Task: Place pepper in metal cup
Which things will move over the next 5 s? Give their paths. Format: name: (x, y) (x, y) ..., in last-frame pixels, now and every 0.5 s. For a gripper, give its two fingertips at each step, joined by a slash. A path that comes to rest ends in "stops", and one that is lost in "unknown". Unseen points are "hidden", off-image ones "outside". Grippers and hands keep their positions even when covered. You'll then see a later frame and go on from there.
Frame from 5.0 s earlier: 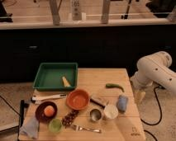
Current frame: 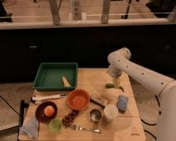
green chili pepper: (115, 87) (116, 87) (116, 87) (116, 87) (117, 88) (117, 88) (117, 88) (118, 88) stops
robot's right gripper: (116, 88)/(107, 74) (117, 88)/(107, 75) (118, 89)/(108, 77) (118, 89)/(109, 77) (119, 90)/(109, 78) (117, 87)/(112, 81) (116, 85)/(115, 84) (117, 84)/(116, 83) (118, 84)/(117, 84) (118, 86)/(117, 85) (118, 88)/(117, 87)

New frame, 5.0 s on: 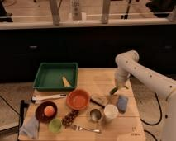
green chili pepper: (119, 89) (116, 91) (113, 94) (111, 97) (108, 99) (106, 102) (103, 104) (100, 107) (98, 109) stops
robot's right gripper: (118, 88)/(117, 87) (118, 90)/(117, 89) (116, 93)/(115, 92) (115, 95)/(113, 94) (111, 98)/(110, 97) (106, 100)/(104, 99) (103, 103)/(102, 102) (100, 106)/(99, 105) (99, 107)/(97, 107) stops

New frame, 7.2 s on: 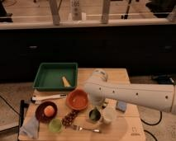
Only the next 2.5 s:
robot's right gripper: (97, 108)/(95, 108) (98, 106)/(97, 105) (98, 107)/(96, 106) (99, 110)/(92, 107) (105, 114)/(87, 105) (106, 114)/(87, 105)

